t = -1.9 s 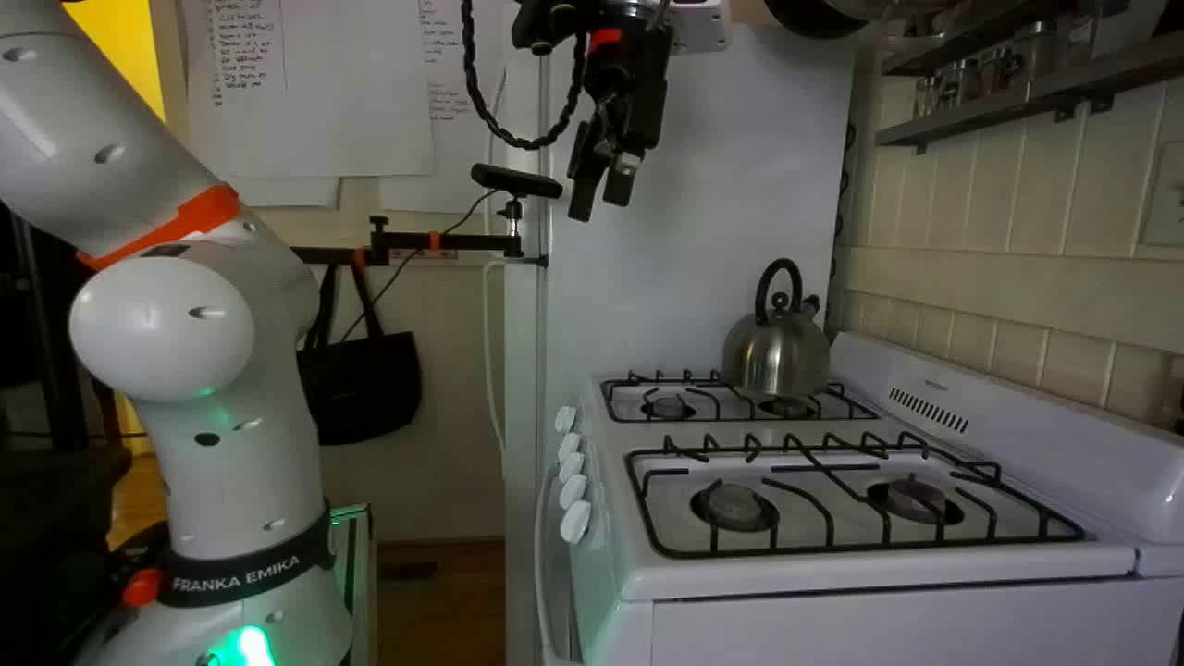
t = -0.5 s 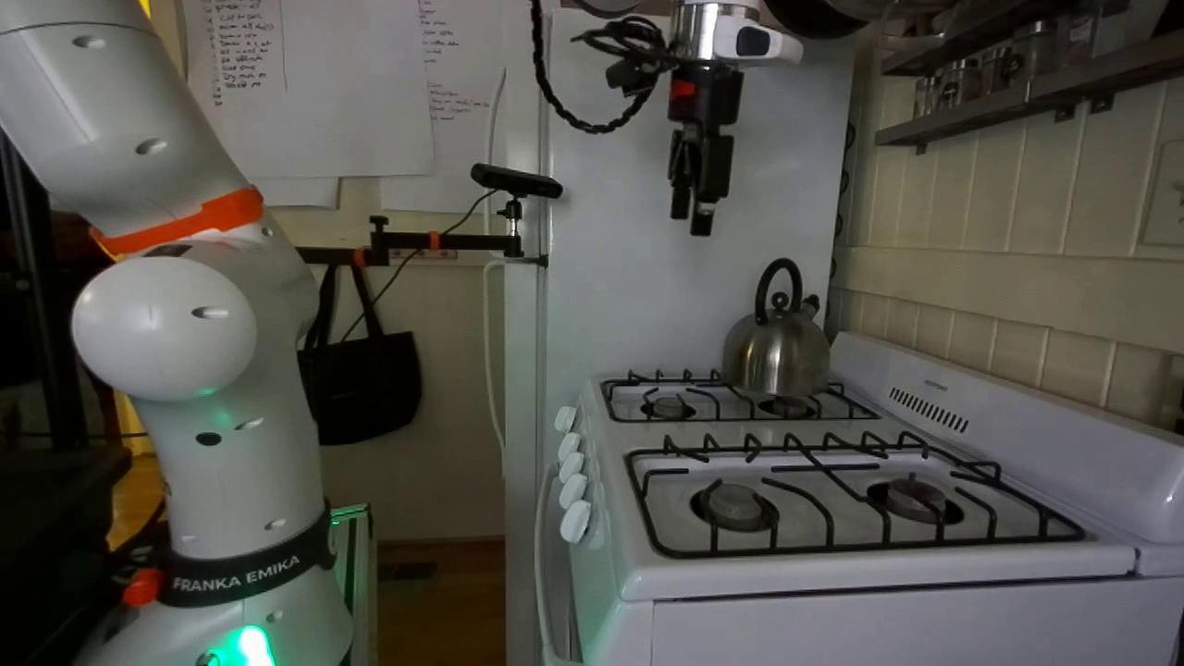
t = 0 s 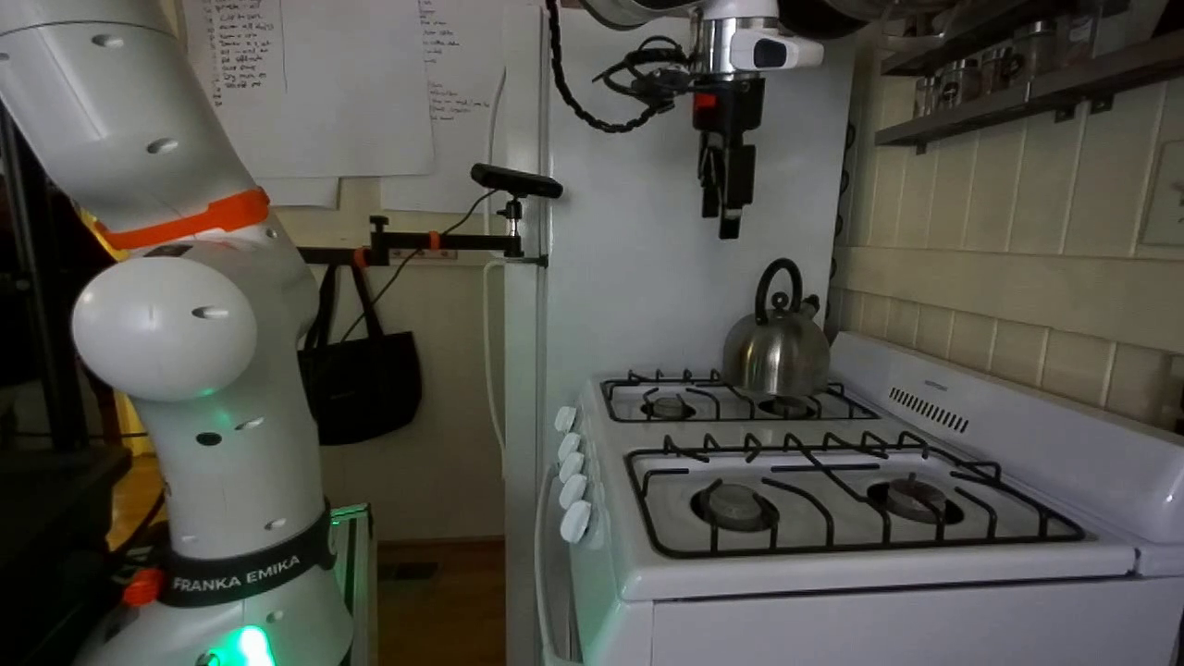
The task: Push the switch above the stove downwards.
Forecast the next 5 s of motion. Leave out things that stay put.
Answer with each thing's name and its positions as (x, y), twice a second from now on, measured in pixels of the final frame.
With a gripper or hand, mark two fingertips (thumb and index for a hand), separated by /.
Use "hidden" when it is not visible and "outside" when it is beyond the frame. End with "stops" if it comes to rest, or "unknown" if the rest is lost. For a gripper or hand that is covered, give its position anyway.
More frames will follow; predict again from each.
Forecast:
gripper: (730, 240)/(711, 221) (730, 238)/(713, 219) (792, 241)/(788, 215) (861, 224)/(849, 193) (876, 224)/(859, 195) (902, 221)/(878, 199) (981, 188)/(932, 192) (1025, 187)/(959, 200) (1073, 197)/(998, 210) (1082, 194)/(1007, 207) (1132, 167)/(1051, 182)

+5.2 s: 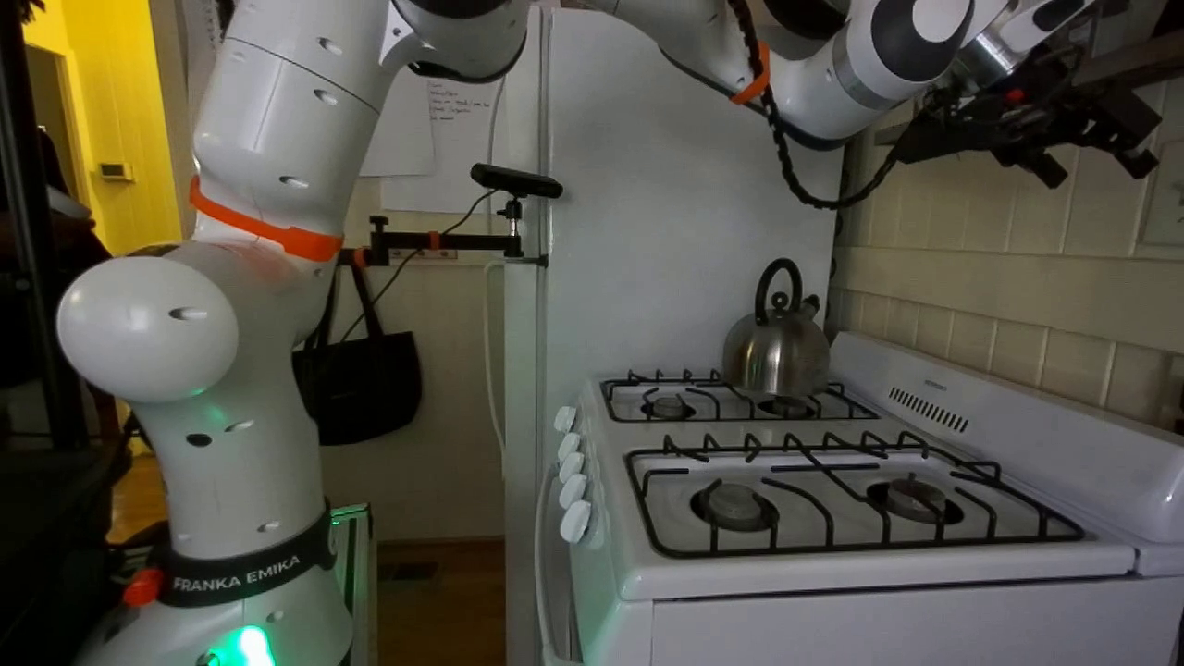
human hand: (70, 211)/(96, 222) (75, 211)/(107, 226) (80, 211)/(116, 228) (85, 212)/(125, 229) (89, 214)/(132, 229) (92, 218)/(133, 234) (91, 217)/(131, 233) (88, 212)/(127, 227) (87, 209)/(127, 225) (88, 213)/(129, 228) (89, 218)/(130, 234)
gripper: (1149, 170)/(1065, 183) (1176, 162)/(1086, 174) outside/(1128, 175) (1181, 172)/(1165, 173) (1170, 175)/(1168, 175) (1182, 171)/(1182, 171) outside outside outside stops

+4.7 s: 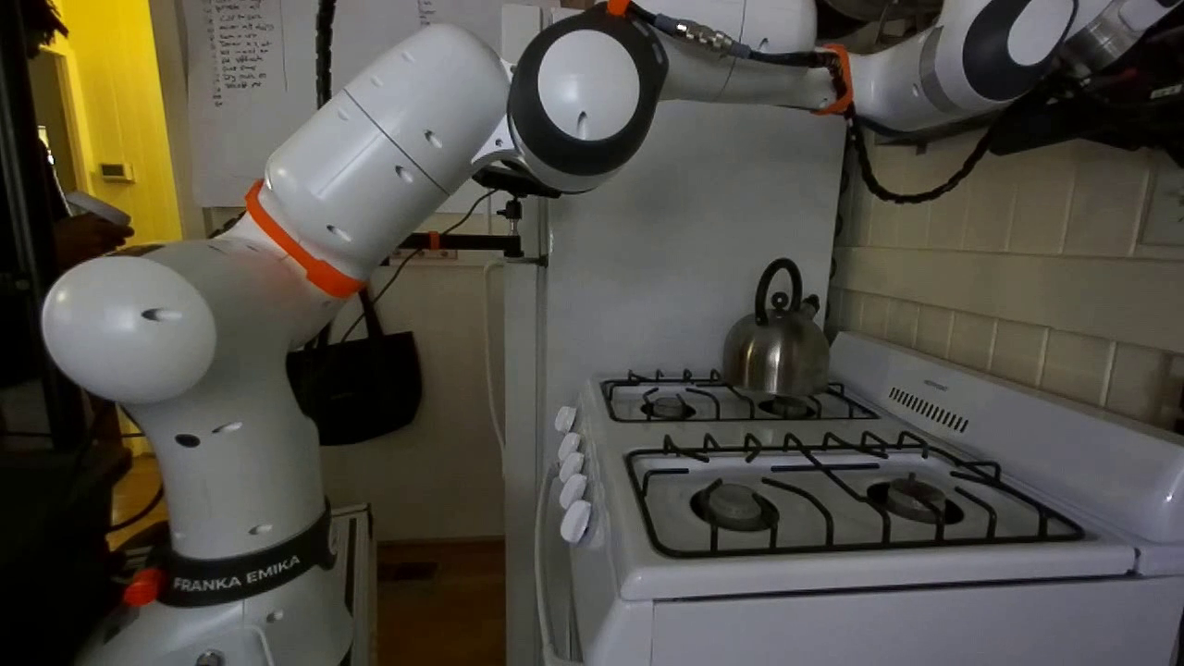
gripper: outside outside (1158, 188)/(1157, 188) (1154, 193)/(1153, 193) (1157, 190)/(1156, 190) (1159, 188)/(1158, 188) (1163, 187)/(1162, 187) (1169, 184)/(1168, 184) outside outside outside

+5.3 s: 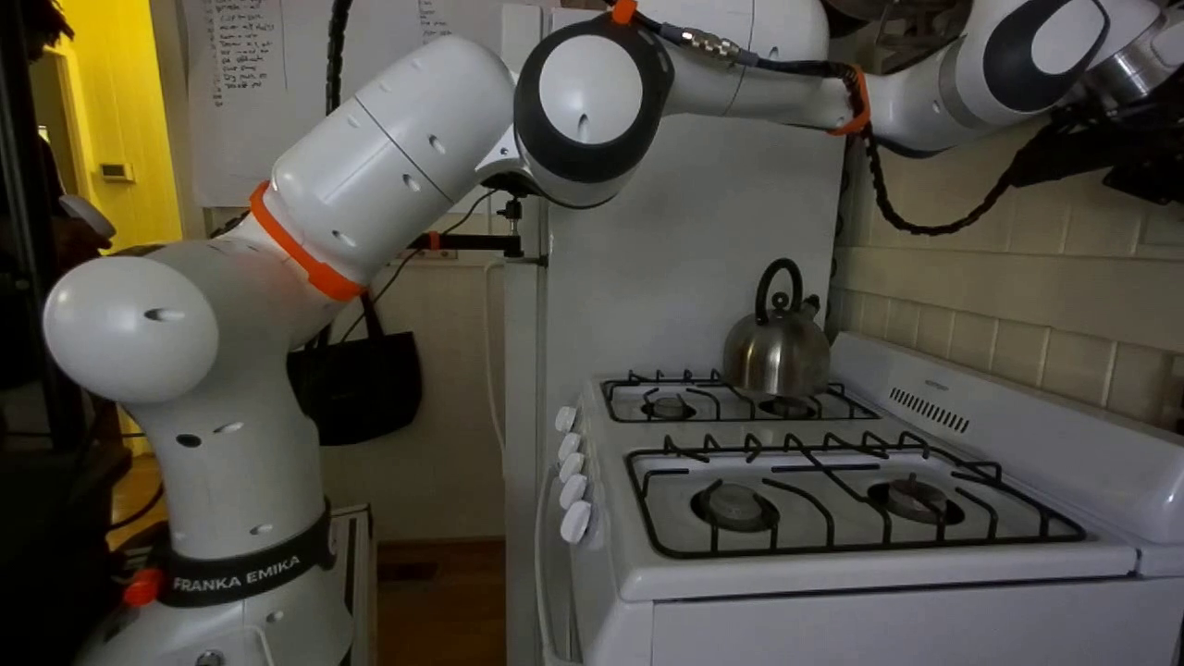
gripper: outside outside outside/(1171, 192) outside/(1122, 179) outside/(1110, 159) outside/(1090, 180) (1133, 186)/(1043, 198) (1064, 209)/(989, 216) (991, 221)/(929, 224) (933, 235)/(880, 236) (882, 247)/(834, 248)

